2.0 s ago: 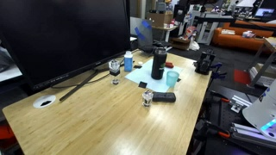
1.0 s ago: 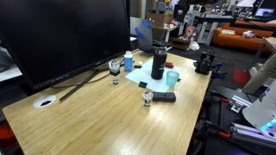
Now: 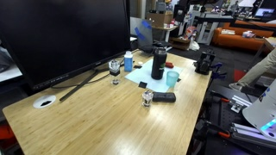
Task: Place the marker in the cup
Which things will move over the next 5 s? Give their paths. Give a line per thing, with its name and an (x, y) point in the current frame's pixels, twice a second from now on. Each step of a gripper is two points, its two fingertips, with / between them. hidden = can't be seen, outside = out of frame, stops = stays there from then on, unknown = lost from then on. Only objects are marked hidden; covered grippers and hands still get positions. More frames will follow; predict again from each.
gripper: (180, 22)/(178, 21) (179, 24)/(174, 24) (179, 26)/(171, 26) (179, 30)/(171, 31) (171, 37)/(163, 39) (174, 44)/(165, 45) (171, 47)/(162, 48) (169, 53)/(161, 55) (168, 58)/(161, 61) (165, 59)/(160, 63) (164, 60)/(160, 64)

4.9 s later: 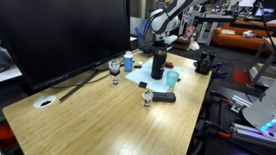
marker: hidden hidden hidden hidden hidden (169, 61) (175, 65) (186, 66) (196, 62) (203, 56) (191, 53)
gripper: (164, 60)/(160, 64) (163, 63)/(158, 67) (161, 64)/(156, 69) (159, 66)/(156, 69) (159, 66)/(158, 67) (166, 59)/(165, 60) (174, 64)/(173, 66) (186, 65)/(184, 66) (195, 61)/(194, 63) (202, 55)/(201, 57) (189, 52)/(190, 54)

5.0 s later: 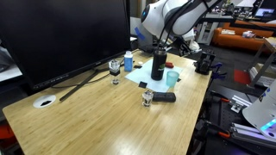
marker: (191, 53) (184, 54) (183, 59) (182, 64) (181, 68) (180, 71) (179, 75) (178, 79) stops
gripper: (189, 52)/(190, 54) (181, 54)/(181, 57) (181, 56)/(182, 58) (180, 63)/(181, 65) (179, 67)/(181, 69) (178, 70)/(180, 72) (173, 68)/(177, 74) (167, 64)/(172, 75) (163, 65)/(167, 76) (157, 68)/(161, 78) (154, 67)/(158, 76)

